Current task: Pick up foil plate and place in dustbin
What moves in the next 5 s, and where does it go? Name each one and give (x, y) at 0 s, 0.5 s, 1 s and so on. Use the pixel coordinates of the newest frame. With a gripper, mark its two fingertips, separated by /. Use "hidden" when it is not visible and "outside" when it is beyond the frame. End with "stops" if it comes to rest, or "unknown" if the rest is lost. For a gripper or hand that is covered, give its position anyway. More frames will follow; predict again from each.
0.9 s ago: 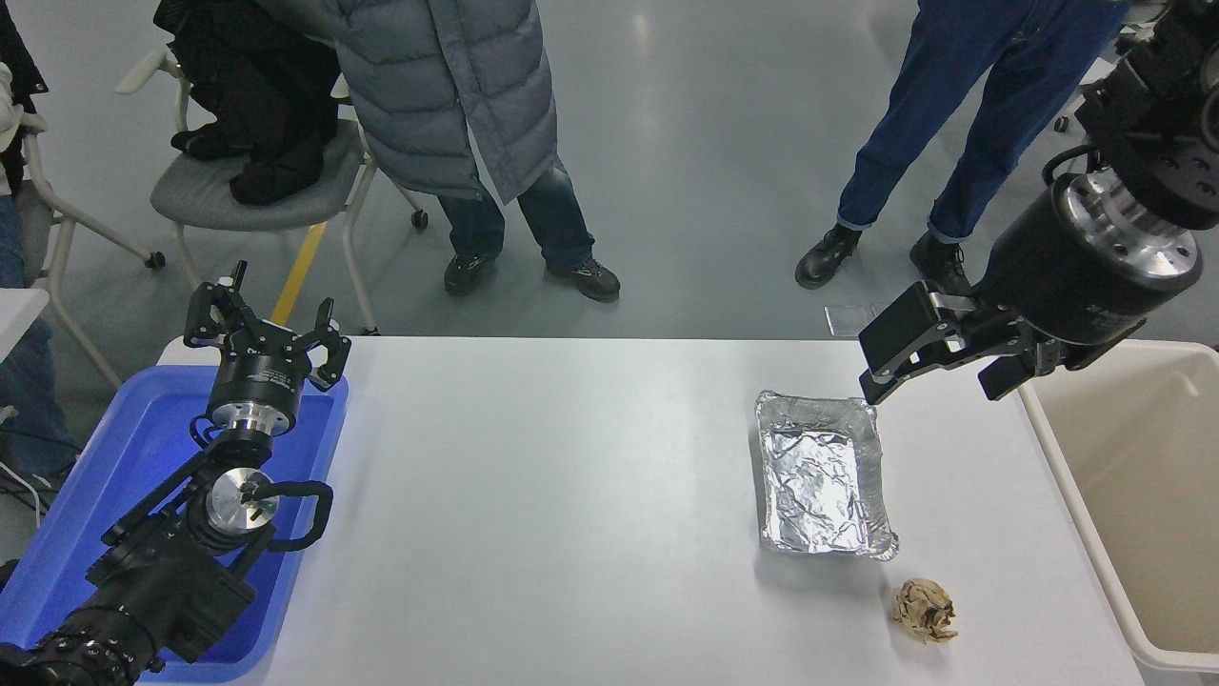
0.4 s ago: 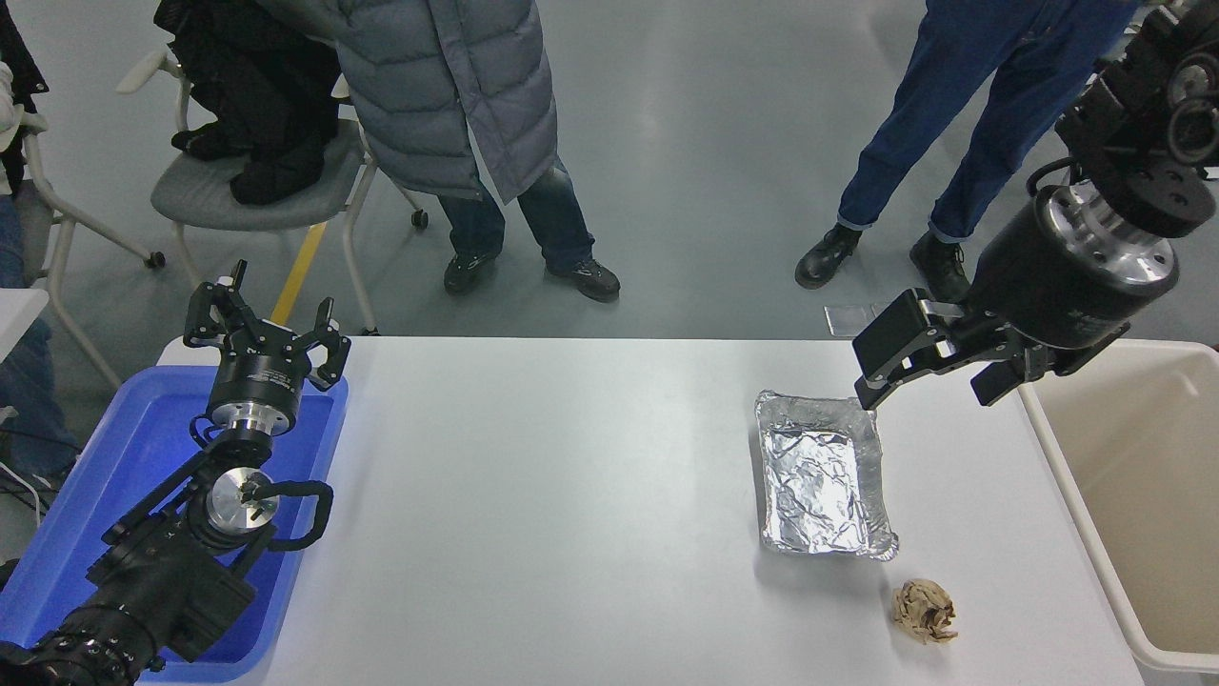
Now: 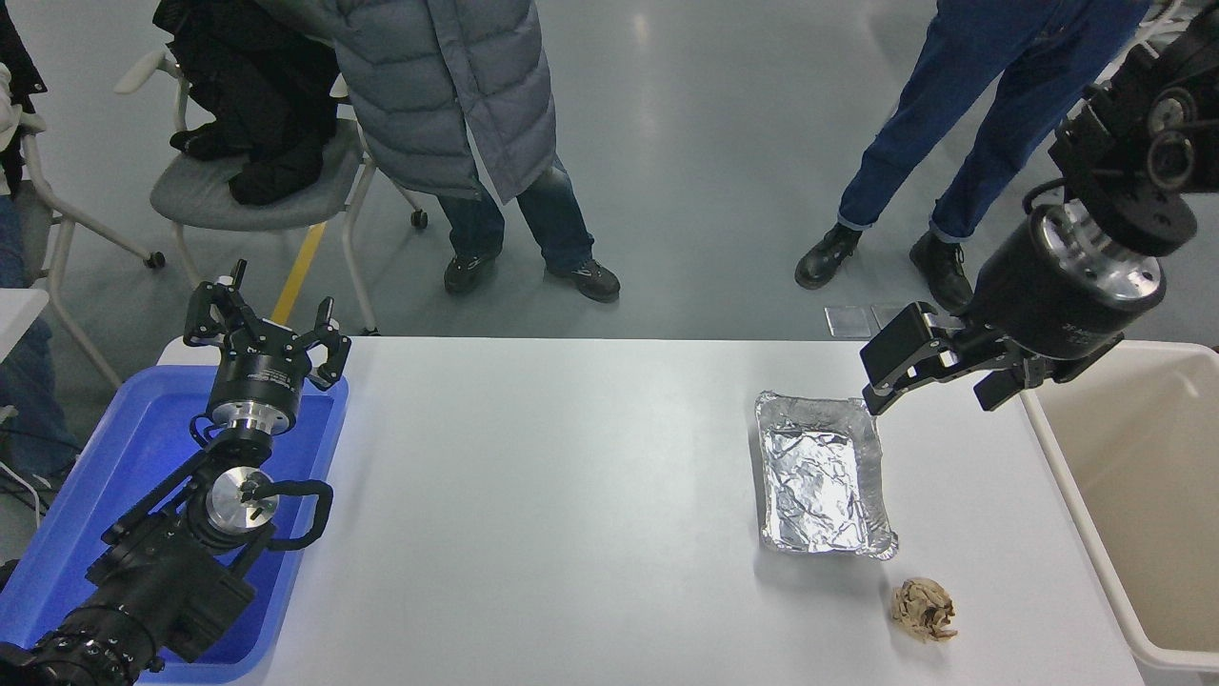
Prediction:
silver foil plate: (823, 476) (823, 476) (823, 476) (823, 476) (823, 476) (828, 478) (844, 468) (893, 417) (966, 343) (1056, 312) (1204, 310)
robot's right gripper: (884, 407)/(987, 401) (875, 392)/(961, 381) (860, 423)/(935, 416) (861, 465)/(930, 461) (861, 487)/(907, 484) (881, 488)/(881, 488) (877, 476)/(877, 476) (947, 412)/(947, 412) (1037, 313)/(1037, 313) (1120, 290)/(1120, 290) outside

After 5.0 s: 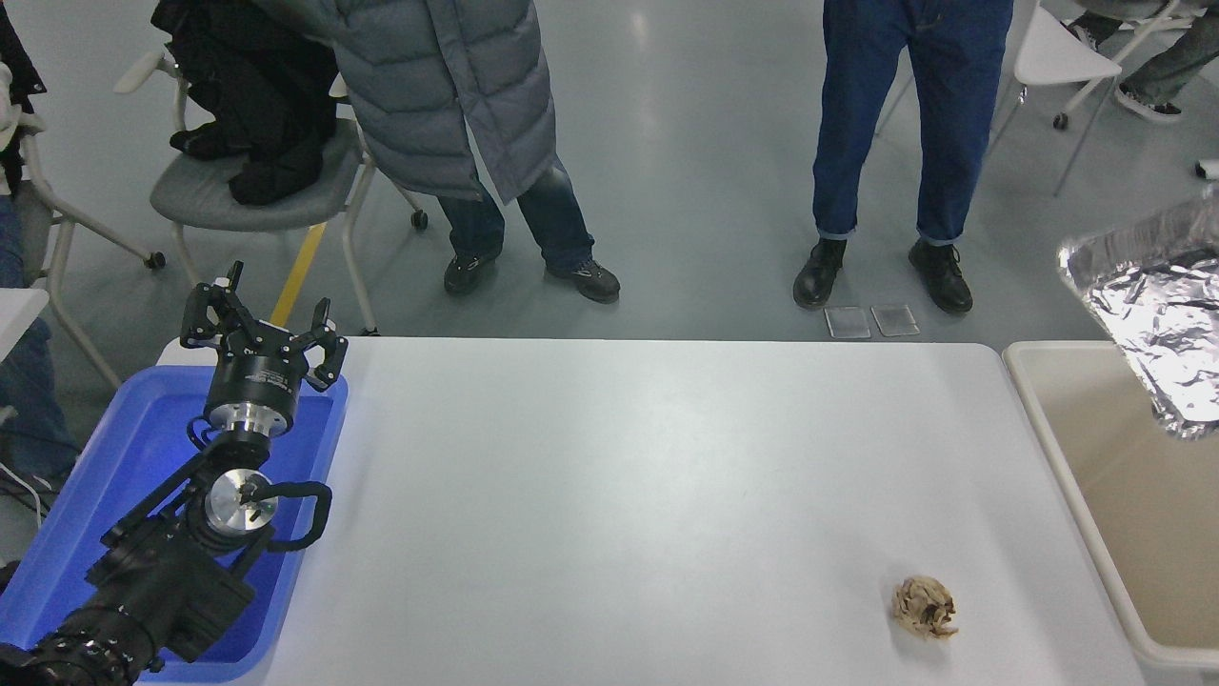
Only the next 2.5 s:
silver foil plate: (1204, 309) (1217, 354) (1185, 463) (1153, 503) hidden hidden
robot's right gripper: outside outside outside (1199, 476)/outside (1179, 413)/outside (1104, 312)/(1194, 326)

